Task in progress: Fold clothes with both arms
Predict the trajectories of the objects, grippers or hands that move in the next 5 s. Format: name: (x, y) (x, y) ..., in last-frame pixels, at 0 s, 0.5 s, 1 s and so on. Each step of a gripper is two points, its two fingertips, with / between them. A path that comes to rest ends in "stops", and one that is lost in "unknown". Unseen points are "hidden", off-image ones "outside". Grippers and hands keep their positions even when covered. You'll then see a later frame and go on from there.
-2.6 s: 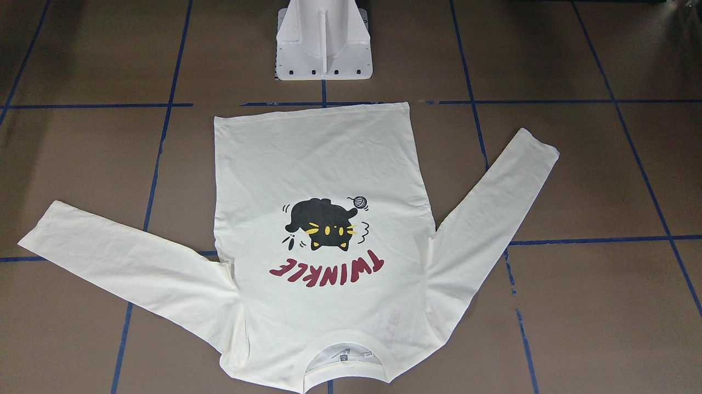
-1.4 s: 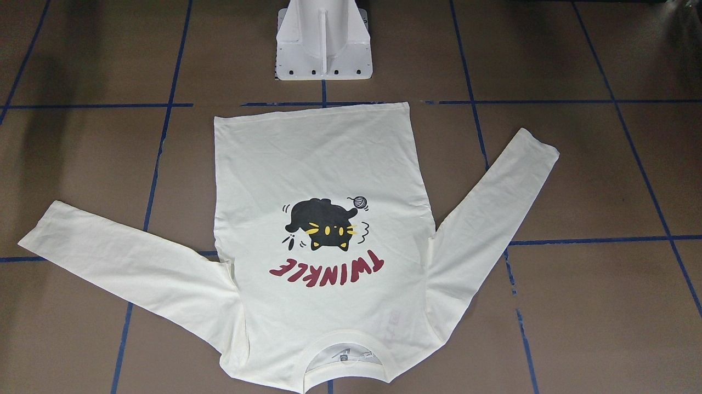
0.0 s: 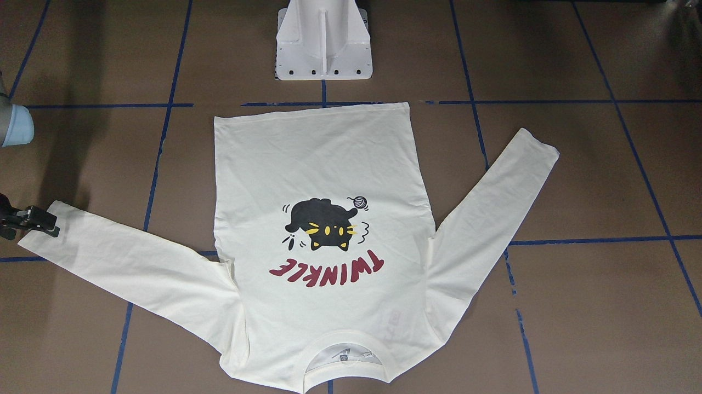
white long-sleeve shirt with cat print: (320, 247) (320, 247) (320, 247) (320, 247) (320, 247) (321, 247) (330, 247) (338, 246) (346, 246) stops
robot's right gripper: (58, 233)/(18, 235) (62, 229)/(23, 231) (64, 224)/(25, 227) (61, 224)/(34, 225) (54, 225)/(46, 225) (54, 224)/(54, 224) (99, 231)/(98, 231) (199, 262)/(198, 263) (348, 228)/(347, 228) (404, 200)/(403, 200) (412, 192)/(411, 193)

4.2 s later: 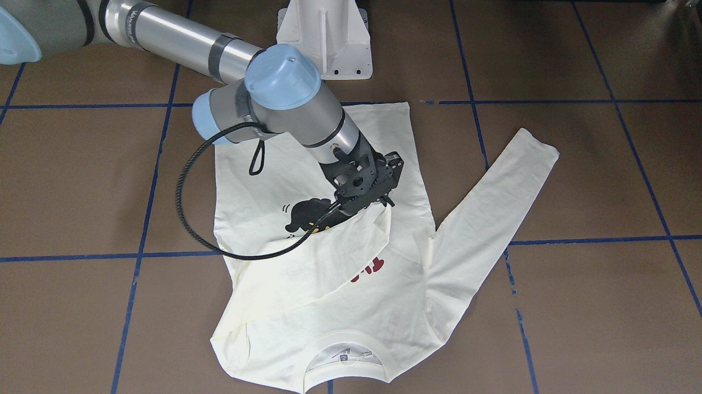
robot's left gripper: outside outside outside outside outside (656, 191)/(619, 190) (575, 162)/(547, 169) (553, 145)/(528, 155) (556, 146)/(531, 158) (555, 145)/(530, 157) (549, 147)/(529, 156)
robot's right gripper: (388, 207)/(387, 208) (407, 197)/(406, 198) (417, 188)/(416, 188) (428, 173)/(421, 180) (435, 165)/(399, 185) (359, 200)/(313, 206) (225, 223)/(176, 230) (186, 223)/(137, 231) stops

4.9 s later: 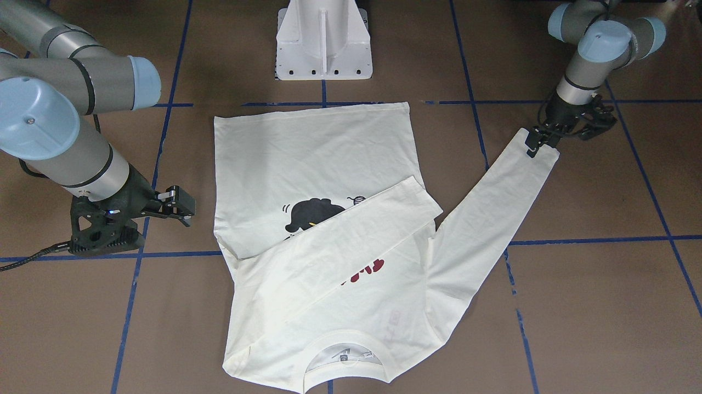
white long-sleeve shirt with cat print: (351, 245) (351, 245) (351, 245) (350, 246) (348, 247) (344, 248) (336, 248) (329, 248) stops
robot's left gripper: (550, 147)/(529, 156) (541, 150)/(531, 154) (539, 148)/(527, 153) (528, 148)/(528, 148) (510, 151)/(510, 152) (491, 204)/(490, 205) (371, 211)/(370, 212) (264, 217)/(263, 217) (230, 221)/(223, 222) (256, 217)/(217, 220) (351, 203)/(309, 205)
robot's right gripper: (188, 222)/(139, 230) (188, 223)/(139, 230) (188, 222)/(139, 230) (189, 221)/(140, 229) (168, 210)/(120, 218) (123, 180)/(76, 185) (115, 175)/(67, 179) (115, 178)/(68, 181) (118, 179)/(71, 182) (130, 179)/(83, 184) (203, 168)/(163, 170)

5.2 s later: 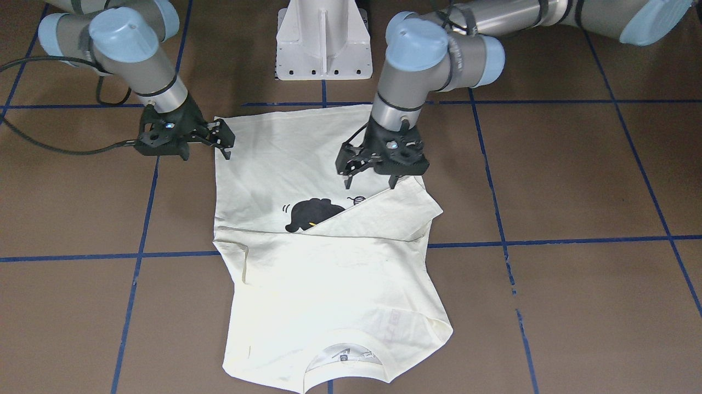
robot's left gripper: (387, 188)/(346, 187) (422, 160)/(380, 156) (422, 159)/(380, 155) (419, 159)/(377, 155) (417, 163)/(375, 159) (418, 164)/(376, 159) (411, 151)/(374, 152) (411, 118)/(383, 123) (421, 103)/(396, 110) (418, 102)/(394, 108) (415, 104)/(394, 110)
robot's right gripper: (227, 157)/(189, 158) (250, 126)/(216, 125) (247, 122)/(213, 119) (238, 123)/(205, 119) (232, 123)/(216, 122) (227, 120)/(226, 120) stops

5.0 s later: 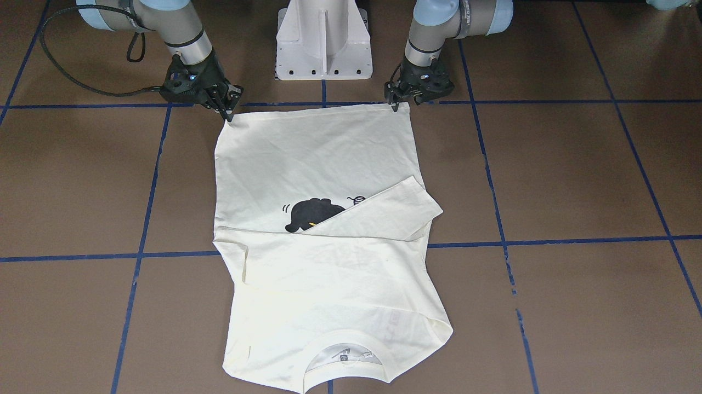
white long-sleeve shirt with cat print: (328, 248) (328, 248) (328, 248) (328, 248) (327, 231) (325, 196) (324, 183) (324, 188) (326, 197) (329, 211) (332, 226)
robot's left gripper: (415, 104)/(394, 110) (411, 107)/(396, 111) (409, 109)/(398, 112) (403, 110)/(402, 110) (403, 97)/(402, 97) (399, 66)/(398, 66) (396, 34)/(395, 34) (403, 54)/(402, 54) (426, 106)/(425, 106) (467, 201)/(466, 201) (474, 251)/(473, 252)
robot's right gripper: (231, 120)/(230, 120) (231, 119)/(230, 119) (232, 118)/(231, 118) (232, 117)/(231, 117) (232, 107)/(231, 107) (226, 64)/(225, 64) (229, 27)/(228, 27) (236, 63)/(235, 63) (224, 145)/(223, 145) (221, 231)/(220, 231) (209, 272)/(208, 271)

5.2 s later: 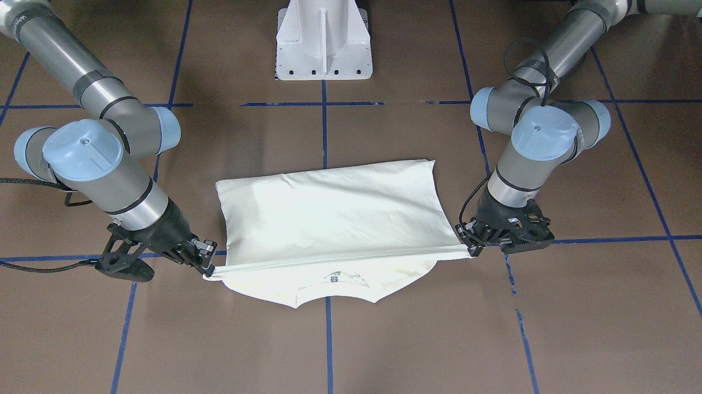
white long-sleeve shirt with cat print: (333, 231) (333, 231) (333, 231) (333, 231) (333, 231) (333, 231) (327, 227) (314, 217) (280, 183) (277, 177) (273, 170)
robot's left gripper: (472, 254)/(471, 254) (460, 254)/(459, 254) (466, 250)/(447, 254) (475, 242)/(439, 251) (472, 235)/(435, 243) (473, 235)/(436, 243) (472, 235)/(435, 242) (472, 234)/(435, 242) (472, 234)/(434, 242) (459, 227)/(421, 233) (397, 172)/(365, 180)
robot's right gripper: (211, 272)/(210, 272) (224, 270)/(223, 270) (235, 266)/(218, 265) (243, 223)/(207, 223) (231, 184)/(198, 186) (245, 198)/(214, 199) (232, 198)/(227, 199) (217, 158)/(217, 158) (218, 97)/(218, 97) (231, 67)/(228, 68) (254, 78)/(226, 90)

